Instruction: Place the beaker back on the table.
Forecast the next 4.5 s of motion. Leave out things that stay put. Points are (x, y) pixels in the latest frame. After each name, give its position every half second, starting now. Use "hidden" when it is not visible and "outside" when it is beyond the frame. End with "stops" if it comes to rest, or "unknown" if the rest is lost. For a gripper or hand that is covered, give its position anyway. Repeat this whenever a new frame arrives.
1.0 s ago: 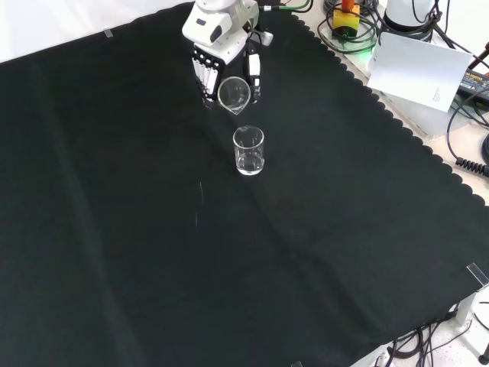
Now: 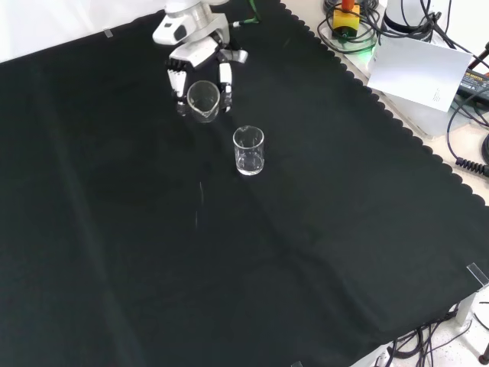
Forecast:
clear glass beaker: (203, 101) (189, 119) (185, 127) (184, 130) (184, 133) (184, 129) (181, 127) stops
robot's hand: (205, 111) (190, 129) (186, 133) (185, 138) (186, 140) (187, 137) (183, 130) (177, 128) (171, 115) (166, 87)

